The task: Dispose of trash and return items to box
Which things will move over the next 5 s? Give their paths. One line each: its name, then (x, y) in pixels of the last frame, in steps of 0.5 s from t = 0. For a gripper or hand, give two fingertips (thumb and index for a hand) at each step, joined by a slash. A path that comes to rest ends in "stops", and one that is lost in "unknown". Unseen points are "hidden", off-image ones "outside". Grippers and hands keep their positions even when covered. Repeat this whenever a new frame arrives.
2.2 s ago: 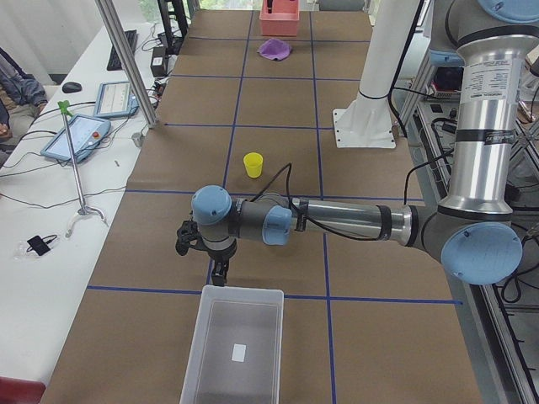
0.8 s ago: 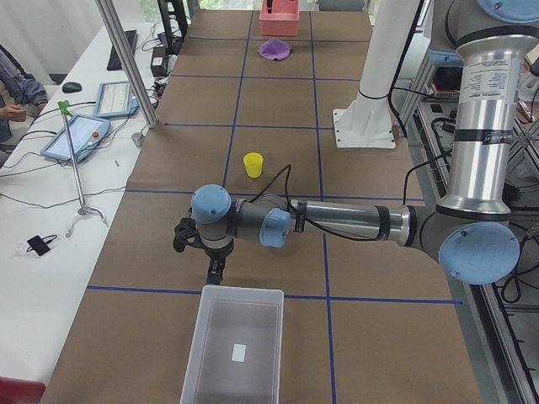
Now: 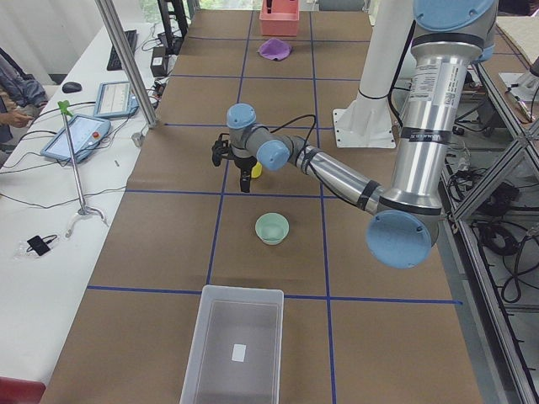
yellow cup: (253, 165) (253, 165) (253, 165) (247, 165) (240, 164) (233, 165) (214, 242) (222, 296) (224, 312) (223, 320) (223, 328)
robot's left gripper: (245, 195)/(248, 175) (257, 177)/(259, 159) (253, 177)/(254, 161) (251, 178)/(251, 167) (251, 169)/(251, 169) (232, 172)/(232, 171) (207, 248)/(207, 247) (213, 310)/(214, 309) (220, 337)/(220, 336) (221, 340)/(221, 339) (218, 335)/(218, 334)
robot's right gripper: (269, 17)/(270, 10) (269, 17)/(270, 11) (269, 18)/(270, 11) (269, 18)/(270, 11) (269, 18)/(270, 11) (267, 20)/(268, 14) (264, 30)/(266, 24) (266, 35)/(268, 29) (268, 38)/(271, 32) (271, 42)/(273, 35) (273, 47)/(274, 39)

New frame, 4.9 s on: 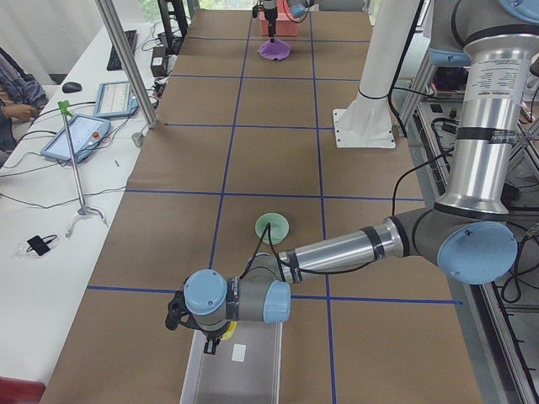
yellow cup: (223, 326) (221, 334) stops
purple cloth: (275, 50) (275, 50) (275, 46) (277, 30) (281, 11) (285, 2) (283, 10) (282, 15) stops
seated person's hand: (30, 107)/(38, 113) (30, 107)/(38, 113) (30, 107)/(38, 113) (30, 107)/(38, 113) (30, 107)/(38, 113) (32, 106)/(40, 112) (38, 104)/(46, 107) (43, 102)/(50, 104) (36, 95)/(43, 99) (27, 86)/(33, 93) outside
robot's left gripper: (219, 337)/(219, 336) (214, 336)/(217, 325) (207, 331)/(216, 299) (202, 307)/(211, 275) (202, 286)/(208, 256) (202, 266)/(208, 239) (221, 248)/(226, 224) (253, 249)/(257, 227) (263, 253)/(268, 232) (268, 246)/(269, 241) (269, 231)/(269, 231)
robot's right gripper: (272, 45)/(274, 38) (273, 48)/(274, 43) (274, 43)/(274, 43) (276, 25)/(276, 24) outside outside outside outside (268, 1)/outside stops

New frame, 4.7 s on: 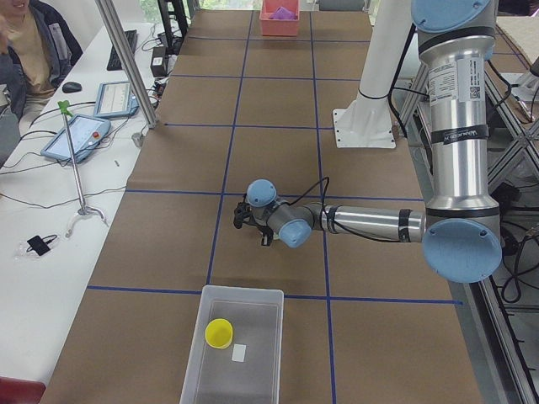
pale green bowl: (273, 225) hidden hidden (236, 300) hidden hidden hidden (241, 380) stops
seated person's hand: outside outside outside outside outside outside outside outside outside (57, 81)/(64, 80) (52, 87)/(57, 89)
robot's left gripper: (270, 239)/(270, 239) (264, 233)/(264, 233) (242, 272)/(242, 271) (226, 330)/(227, 329) (236, 367)/(237, 366) (242, 377)/(243, 376) (238, 383)/(238, 382) (237, 389)/(237, 388) (227, 399)/(233, 379) (192, 353)/(202, 323) (195, 275)/(204, 249)

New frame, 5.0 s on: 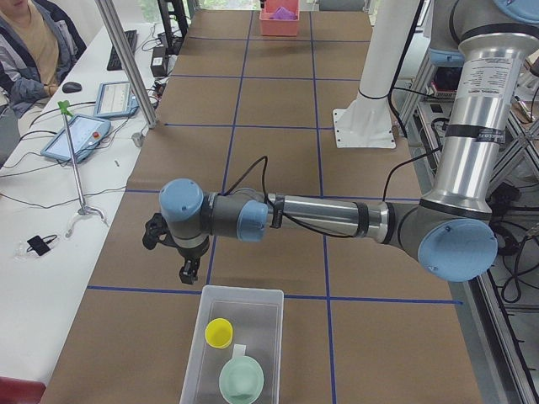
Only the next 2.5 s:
robot's left gripper: (195, 276)/(204, 249) (214, 259)/(222, 232) (244, 272)/(249, 243) (248, 277)/(252, 248) stops

